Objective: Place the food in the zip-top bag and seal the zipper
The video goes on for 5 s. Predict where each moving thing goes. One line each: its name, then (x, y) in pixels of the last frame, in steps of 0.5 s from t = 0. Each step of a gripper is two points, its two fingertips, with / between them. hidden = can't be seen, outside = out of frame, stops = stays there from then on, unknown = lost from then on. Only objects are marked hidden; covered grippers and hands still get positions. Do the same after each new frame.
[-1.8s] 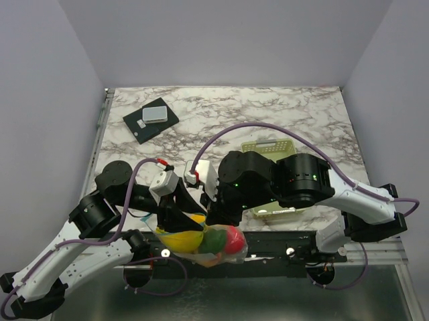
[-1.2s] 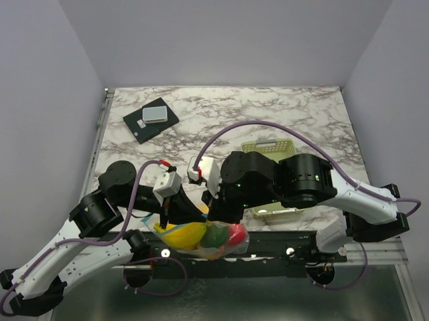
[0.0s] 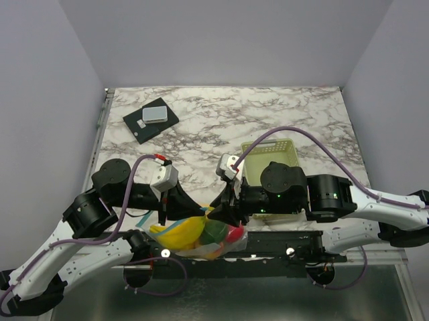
clear zip-top bag of toy food: (195, 232) (194, 231) (195, 230) (201, 235) (200, 235) (204, 238) (204, 237) (204, 233) (208, 227) (212, 218) (212, 209)
robot's left gripper: (206, 213)/(206, 213) (204, 213)/(204, 213) (204, 214)/(204, 214) (206, 202)/(205, 218) (210, 203)/(209, 212) (210, 206)/(210, 212) (210, 211)/(210, 211) (211, 210)/(211, 210) (212, 207)/(212, 207) (213, 203)/(213, 203) (212, 198)/(212, 198)
robot's right gripper: (208, 215)/(210, 206) (208, 217)/(209, 210) (207, 214)/(207, 214) (206, 217)/(206, 217) (206, 219)/(206, 219) (206, 218)/(206, 218) (206, 216)/(206, 216) (207, 213)/(207, 213) (217, 204)/(217, 204) (227, 188)/(227, 188) (228, 176)/(228, 176)

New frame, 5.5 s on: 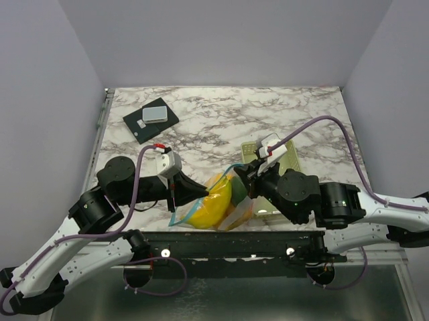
clear zip-top bag of toy food: (217, 200) (225, 187) (234, 178) (235, 179) (235, 185) (228, 189) (226, 194) (224, 200) (218, 217) (224, 214) (228, 215)
robot's left gripper: (209, 193)/(209, 193) (205, 191)/(205, 191) (197, 195)/(197, 195) (192, 195)/(192, 195) (193, 190)/(193, 190) (190, 185)/(191, 187) (188, 182)/(197, 193) (195, 183)/(204, 203) (204, 189)/(209, 211) (208, 202)/(209, 205) (209, 198)/(209, 198)
robot's right gripper: (237, 164)/(237, 164) (249, 151)/(249, 151) (264, 144)/(264, 144) (265, 144)/(265, 144) (265, 153)/(265, 153) (251, 160)/(251, 160) (240, 167)/(240, 167) (231, 178)/(231, 178) (225, 188)/(225, 188) stops

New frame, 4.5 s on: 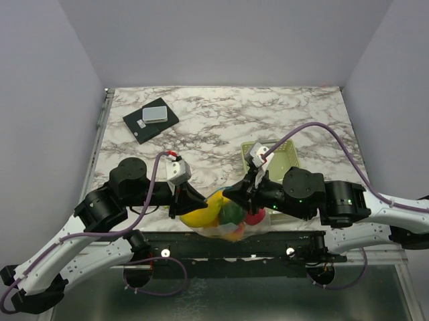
clear zip-top bag of toy food: (225, 214) (228, 215) (215, 195) (213, 172) (205, 147) (194, 129) (196, 134) (199, 140) (202, 150) (201, 158) (200, 175)
robot's left gripper: (209, 202)/(209, 204) (209, 197)/(209, 197) (209, 182)/(209, 182) (207, 157)/(207, 157) (210, 130)/(210, 130) (191, 108)/(191, 108) (205, 132)/(205, 132) (206, 151)/(206, 151) (206, 166)/(206, 166) (204, 169)/(210, 170) (198, 161)/(221, 166)
robot's right gripper: (223, 191)/(223, 191) (225, 190)/(225, 190) (231, 183)/(240, 174) (247, 175)/(263, 166) (261, 173)/(277, 166) (269, 172)/(284, 165) (264, 176)/(281, 168) (261, 177)/(277, 170) (252, 184)/(269, 177) (243, 189)/(262, 182) (242, 181)/(263, 176)

